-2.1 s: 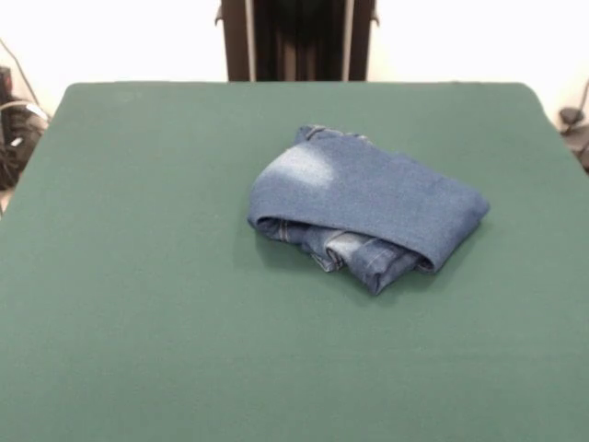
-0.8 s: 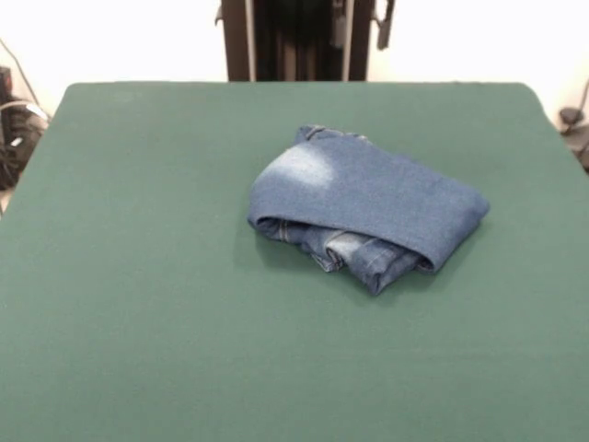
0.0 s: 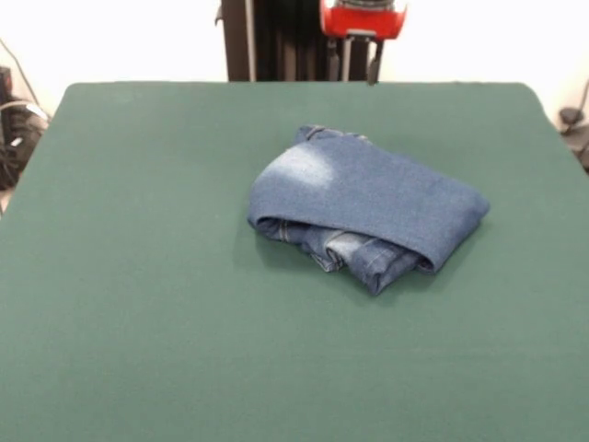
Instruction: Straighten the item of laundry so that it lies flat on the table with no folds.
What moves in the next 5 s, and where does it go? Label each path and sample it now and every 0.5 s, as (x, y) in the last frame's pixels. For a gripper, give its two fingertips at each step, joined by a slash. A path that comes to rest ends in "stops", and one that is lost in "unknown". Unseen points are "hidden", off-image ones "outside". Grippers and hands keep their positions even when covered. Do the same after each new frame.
red two-finger robot gripper: (332, 82)/(372, 85) (327, 104)/(364, 108) (326, 113)/(364, 117) (325, 126)/(362, 129) (325, 128)/(362, 131) (325, 128)/(362, 132) stops

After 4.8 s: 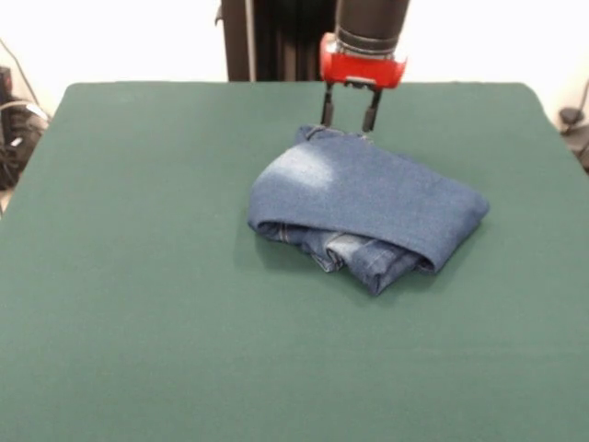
blue denim jeans: (366, 206) (366, 207) (365, 210) (365, 212) (366, 213) (368, 213) (372, 209) (375, 201) (378, 191) (376, 159) (364, 106)
red two-finger robot gripper: (326, 126)/(367, 132) (311, 138)/(355, 143) (303, 156)/(349, 162) (297, 176)/(344, 183) (301, 179)/(338, 185) (313, 178)/(334, 182) (326, 158)/(348, 162) (339, 133)/(360, 137) (351, 106)/(372, 111) (356, 78)/(375, 84) outside

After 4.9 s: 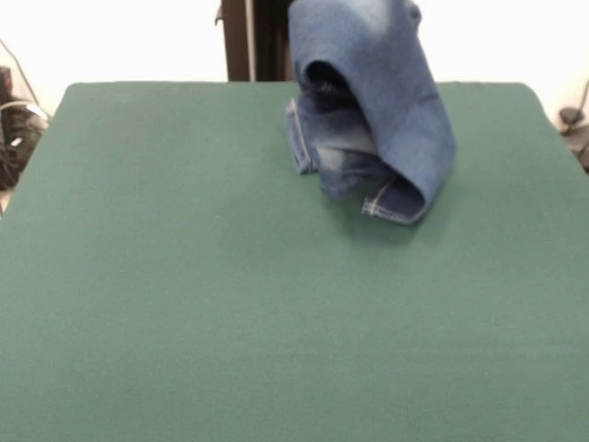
blue denim jeans: (371, 106) (338, 109) (314, 144) (312, 204) (317, 215) (328, 220) (343, 225) (370, 216) (375, 235) (369, 245) (367, 252)
red two-finger robot gripper: outside outside (267, 62)/(292, 68) (248, 164)/(271, 170) (267, 201)/(290, 206) (300, 214)/(321, 220) (327, 218)/(348, 226) (398, 145)/(414, 158) (394, 222)/(413, 234) (377, 252)/(395, 263) (371, 266)/(389, 277)

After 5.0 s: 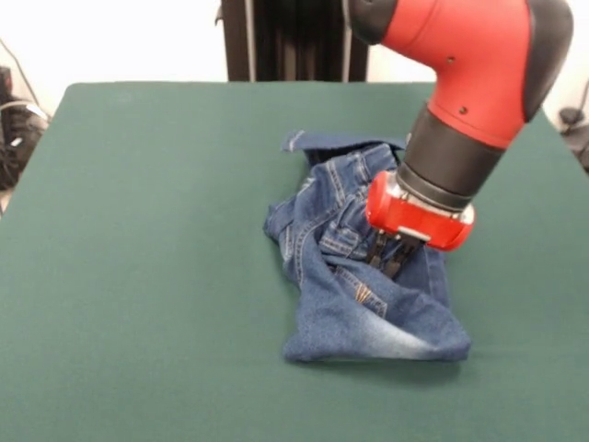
blue denim jeans: (366, 252) (364, 262) (364, 261) (365, 257) (368, 255) (372, 254) (372, 250) (379, 243) (395, 260) (400, 265) (401, 265)
red two-finger robot gripper: (370, 268)/(388, 278) (350, 286)/(392, 302) (347, 279)/(391, 296) (355, 265)/(399, 285) (371, 247)/(415, 270) (403, 227)/(449, 250) (406, 207)/(452, 223) (412, 156)/(456, 177) (424, 123)/(471, 142) (390, 168)/(440, 188) (383, 192)/(429, 209)

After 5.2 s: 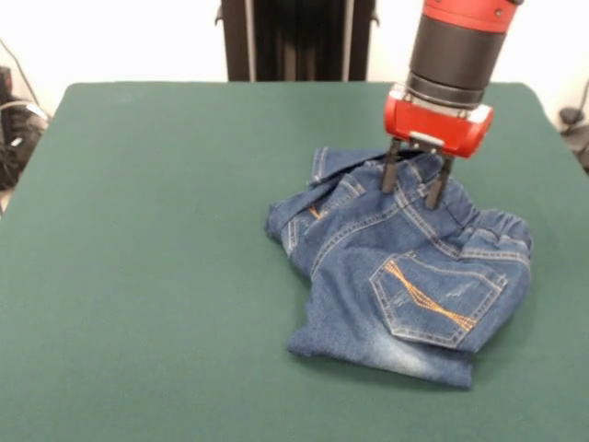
blue denim jeans: (401, 265) (410, 258) (413, 255) (413, 255) (411, 257) (412, 256) (409, 260) stops
red two-finger robot gripper: (387, 192)/(431, 208) (410, 185)/(454, 201) (419, 191)/(461, 207) (418, 195)/(460, 212) (414, 187)/(456, 206) (418, 167)/(458, 187) (429, 155)/(473, 175) (446, 157)/(490, 177) (462, 166)/(504, 186) (452, 174)/(494, 195) (438, 179)/(479, 201)

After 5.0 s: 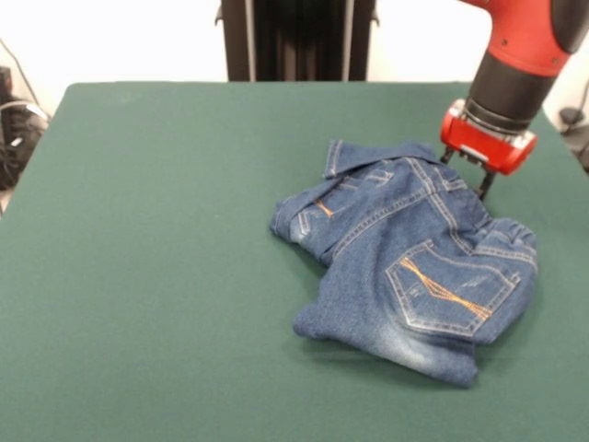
red two-finger robot gripper: (436, 180)/(478, 202) (442, 180)/(482, 205) (463, 175)/(505, 195) (479, 157)/(522, 175) (479, 154)/(521, 172) (464, 160)/(504, 182) (446, 165)/(483, 193) (435, 166)/(471, 198) (432, 168)/(468, 199) (440, 169)/(478, 195) (446, 169)/(487, 189)

